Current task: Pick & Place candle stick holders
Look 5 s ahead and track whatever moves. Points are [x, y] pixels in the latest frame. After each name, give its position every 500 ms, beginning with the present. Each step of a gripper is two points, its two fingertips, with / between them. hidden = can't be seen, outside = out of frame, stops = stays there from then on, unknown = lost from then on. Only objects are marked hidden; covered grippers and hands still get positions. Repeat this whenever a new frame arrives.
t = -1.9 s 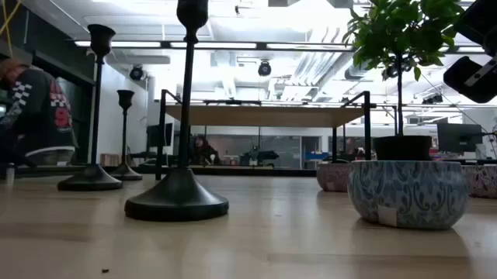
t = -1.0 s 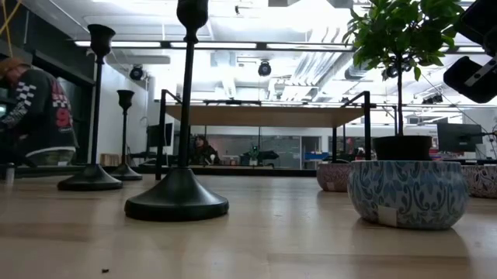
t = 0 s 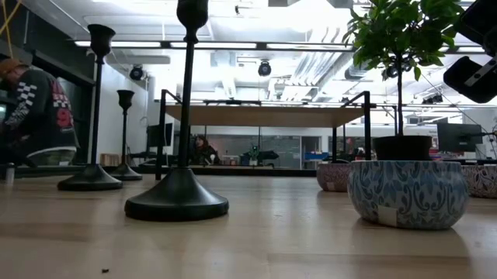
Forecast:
robot's right gripper: outside outside [471, 8]/[471, 8] [413, 34]/[413, 34] [390, 74]/[390, 74] [378, 94]/[378, 94] [382, 106]/[382, 106] [396, 108]/[396, 108] [444, 129]/[444, 129] outside outside

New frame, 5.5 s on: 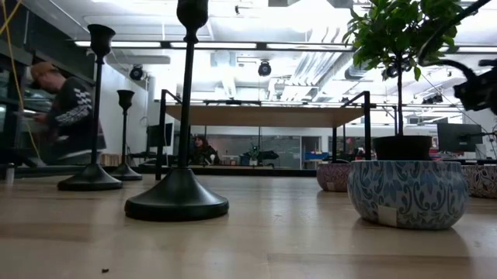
white patterned candle tin: [485, 181] [485, 181] [485, 181] [485, 181] [483, 174] [482, 166] [421, 121] [340, 66] [310, 58] [298, 76] [301, 93]
robot's right gripper: outside outside [470, 191]/[488, 183] [488, 208]/outside [487, 204]/outside outside [402, 133]/[410, 147] [323, 61]/[330, 82] [295, 57]/[303, 71] [289, 84]/[298, 90] [293, 101]/[304, 104]

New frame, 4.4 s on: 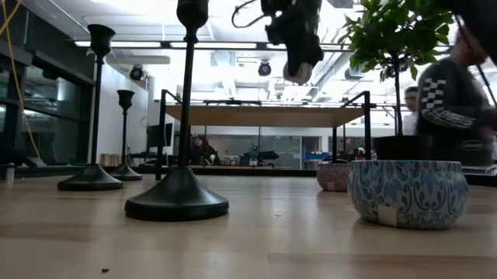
white patterned candle tin: [297, 72] [302, 94] [297, 91] [293, 91] [296, 101] stops
robot's right gripper: [291, 79]/[299, 85] [294, 100]/[305, 104] [291, 101]/[304, 103] [285, 99]/[294, 103] [291, 110]/[302, 112] [290, 109]/[302, 113] [290, 110]/[302, 112] [295, 104]/[307, 107] [292, 85]/[306, 91] [299, 69]/[311, 74] [325, 89]/[336, 83]

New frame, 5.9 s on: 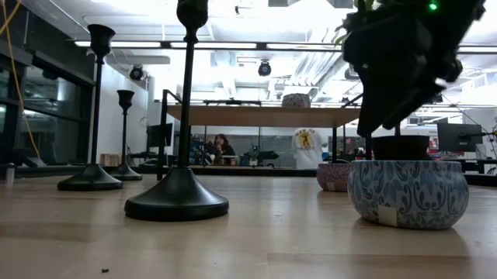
robot's right gripper: [361, 138]/[384, 131] [358, 170]/[383, 165] [349, 188]/[372, 185] [344, 197]/[363, 193] [350, 205]/[367, 200] [350, 207]/[368, 202] [346, 206]/[368, 202] [339, 205]/[362, 200] [333, 203]/[355, 198] [327, 199]/[349, 195] [321, 196]/[342, 192]

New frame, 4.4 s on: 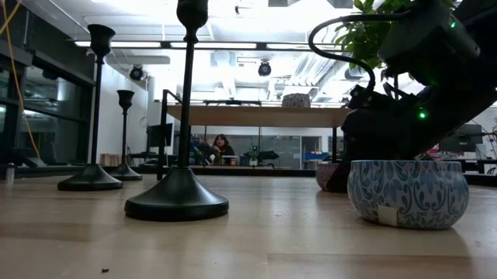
pink patterned candle tin: [335, 177] [335, 177] [335, 177] [337, 177] [326, 169] [303, 134] [299, 114] [306, 104] [313, 95] [328, 83] [333, 87]
robot's right gripper: [329, 199]/[351, 196] [321, 196]/[342, 192] [319, 197]/[340, 193] [319, 192]/[337, 190] [304, 181]/[322, 180] [272, 146]/[292, 145] [290, 102]/[317, 103] [303, 99]/[329, 98] [296, 103]/[322, 102] [312, 90]/[338, 91] [317, 94]/[343, 94]

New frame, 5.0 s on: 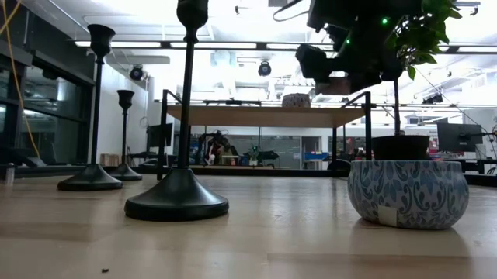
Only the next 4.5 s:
pink patterned candle tin: [333, 87] [334, 90] [327, 91] [317, 97] [318, 99] [318, 102] stops
robot's right gripper: [317, 94]/[343, 94] [317, 100]/[343, 100] [310, 101]/[335, 102] [298, 105]/[324, 107] [302, 107]/[327, 107] [303, 109]/[328, 109] [305, 109]/[330, 110] [305, 111]/[330, 112] [302, 110]/[330, 110] [304, 108]/[332, 108]

